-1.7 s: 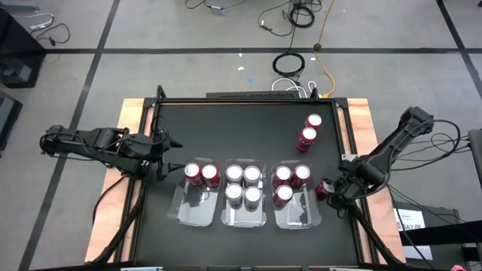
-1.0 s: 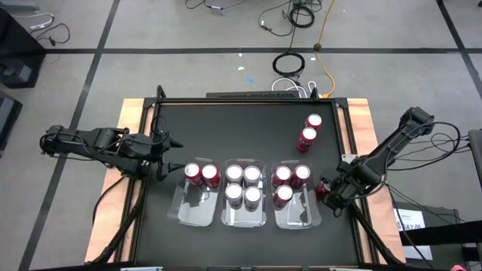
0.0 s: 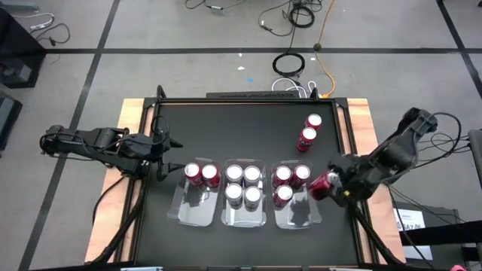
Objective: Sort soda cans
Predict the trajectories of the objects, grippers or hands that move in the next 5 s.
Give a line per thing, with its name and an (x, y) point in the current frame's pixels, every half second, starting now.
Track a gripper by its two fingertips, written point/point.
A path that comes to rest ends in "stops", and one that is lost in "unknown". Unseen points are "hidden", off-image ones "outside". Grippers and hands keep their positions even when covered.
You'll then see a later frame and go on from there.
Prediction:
red soda can: (324, 185) (313, 186) (303, 187) (302, 190) (301, 192) stops
robot's left gripper: (184, 147)/(186, 166) (184, 147)/(186, 166) (184, 147)/(186, 166) (184, 147)/(186, 166) (184, 147)/(186, 166) (184, 147)/(186, 166) (184, 146)/(186, 165) (183, 142)/(187, 161) (180, 132)/(187, 150) (180, 131)/(187, 150) (179, 127)/(187, 146)
robot's right gripper: (323, 193)/(329, 180) (304, 199)/(311, 185) (300, 197)/(308, 185) (298, 197)/(306, 184) (298, 201)/(306, 187) (308, 188)/(320, 175) (308, 166)/(326, 160) (302, 141)/(320, 138) (305, 119)/(322, 116) (298, 119)/(317, 116) (300, 120)/(320, 119)

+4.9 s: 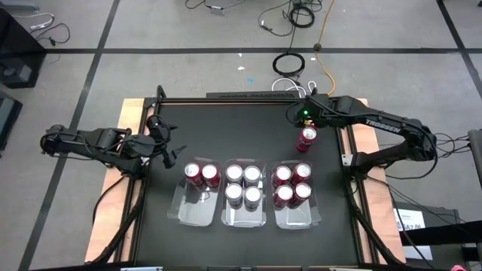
red soda can: (307, 139) (305, 139) (303, 139) (302, 139) (289, 132) (249, 120) (237, 129) (234, 130) (234, 134) (235, 138) (236, 138)
robot's left gripper: (179, 127)/(187, 146) (179, 127)/(187, 145) (179, 126)/(187, 145) (178, 126)/(187, 144) (178, 126)/(187, 144) (178, 124)/(187, 143) (183, 120)/(193, 139) (186, 118)/(196, 136) (207, 130)/(213, 148) (228, 133)/(229, 153) (235, 126)/(239, 146)
robot's right gripper: (301, 119)/(320, 118) (298, 129)/(318, 130) (293, 136)/(311, 138) (297, 135)/(311, 136) (285, 125)/(299, 125) (248, 122)/(259, 114) (233, 132)/(244, 122) (232, 132)/(242, 121) (230, 138)/(239, 126) (231, 142)/(239, 130) (233, 144)/(240, 132)

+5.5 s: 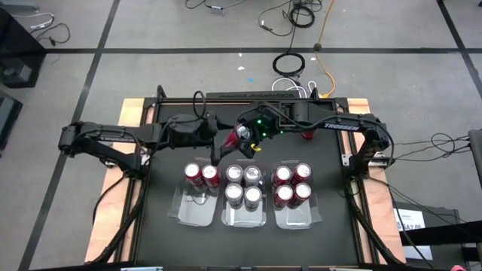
red soda can: (236, 138) (239, 140) (243, 143) (240, 138) (236, 133) (232, 129) (228, 129) stops
robot's left gripper: (236, 127)/(240, 147) (235, 133)/(238, 153) (235, 133)/(238, 152) (235, 132)/(238, 152) (234, 130)/(238, 149) (228, 118)/(237, 137) (229, 115)/(238, 135) stops
robot's right gripper: (234, 141)/(241, 129) (239, 145)/(246, 132) (242, 148)/(245, 134) (244, 149)/(246, 134) (237, 143)/(244, 130) (228, 131)/(239, 122) (223, 131)/(233, 123) stops

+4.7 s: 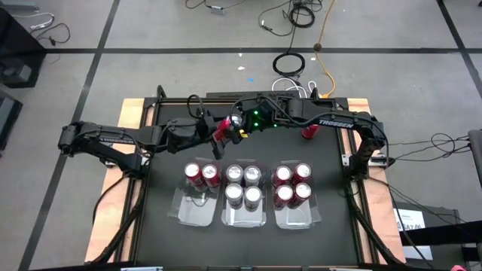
red soda can: (227, 128) (227, 128) (227, 128) (228, 128) (226, 128) (211, 139) (194, 163) (187, 180) (188, 185) stops
robot's left gripper: (230, 117)/(237, 133) (230, 117)/(237, 133) (230, 116)/(237, 133) (230, 117)/(238, 133) (230, 119)/(238, 132) (211, 121)/(219, 137) (198, 154)/(198, 174) (189, 173)/(186, 190) (191, 173)/(189, 188) (192, 179)/(189, 195) (192, 182)/(188, 199)
robot's right gripper: (223, 130)/(233, 122) (222, 130)/(233, 122) (221, 131)/(233, 121) (226, 128)/(238, 117) (247, 136)/(259, 124) (257, 151)/(269, 137) (255, 155)/(270, 145) (251, 164)/(267, 156) (247, 164)/(263, 157) (219, 198)/(234, 185) (204, 213)/(210, 202)

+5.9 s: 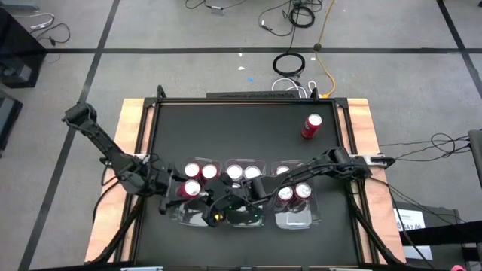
red soda can: (189, 190) (190, 190) (191, 190) (191, 190) (191, 190) (191, 190) (191, 190) (192, 193) (196, 194) (200, 196) (200, 196)
robot's right gripper: (198, 199)/(198, 199) (202, 197)/(202, 197) (203, 195)/(203, 195) (201, 199)/(201, 199) (201, 195)/(201, 195) (199, 194)/(199, 194) (199, 193)/(199, 193) (199, 191)/(199, 191) (200, 192)/(200, 192) (212, 186)/(212, 186) (267, 158)/(267, 158)

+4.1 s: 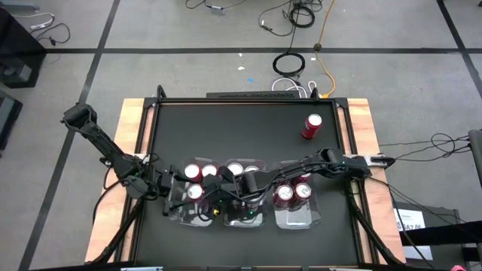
red soda can: (312, 126) (312, 126) hidden hidden hidden (312, 126) (312, 126) (312, 126) (306, 120) (280, 115) (244, 124)
robot's left gripper: (195, 183)/(192, 204) (195, 183)/(191, 203) (193, 174)/(188, 192) (186, 145)/(191, 164) (179, 123)/(189, 140) (176, 116)/(188, 131) stops
robot's right gripper: (202, 192)/(202, 192) (220, 180)/(220, 180) (274, 158)/(274, 158) (286, 153)/(290, 152) (315, 125)/(325, 125) (311, 116)/(328, 114) (305, 119)/(322, 117) (307, 120)/(319, 120) (305, 118)/(318, 117) (282, 108)/(291, 105) (242, 117)/(251, 109)

